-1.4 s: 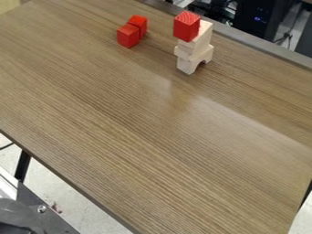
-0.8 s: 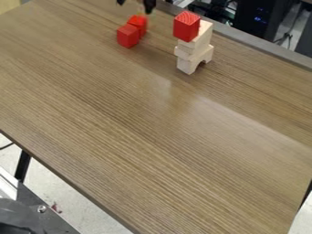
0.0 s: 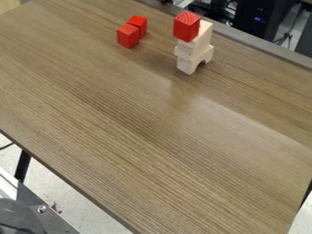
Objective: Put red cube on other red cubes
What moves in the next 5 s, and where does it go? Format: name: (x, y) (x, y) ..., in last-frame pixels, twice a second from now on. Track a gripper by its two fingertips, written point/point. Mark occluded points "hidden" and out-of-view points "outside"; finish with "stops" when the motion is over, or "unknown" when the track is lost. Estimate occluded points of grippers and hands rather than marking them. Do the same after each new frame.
red wooden cube: (187, 26) (187, 26) (187, 26) (187, 26) (187, 26) (187, 26) (191, 27) (189, 20) (169, 15) (155, 14) (145, 13)
black robot gripper: (135, 0)/(162, 3) outside (156, 0)/(184, 13) (164, 4)/(194, 18) (166, 12)/(196, 26) (172, 20)/(198, 32) (179, 23)/(202, 36) (177, 17)/(201, 29) (158, 13)/(180, 23) (144, 13)/(166, 21) (136, 12)/(156, 20)

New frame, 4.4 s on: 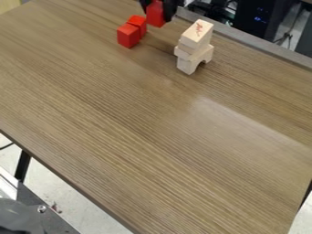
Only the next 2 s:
red wooden cube: (157, 14) (147, 13) (142, 16) (138, 17) (134, 17)
black robot gripper: (146, 13)/(168, 22) (137, 12)/(158, 20) (132, 16)/(153, 23) (126, 18)/(150, 25) (121, 19)/(147, 27)

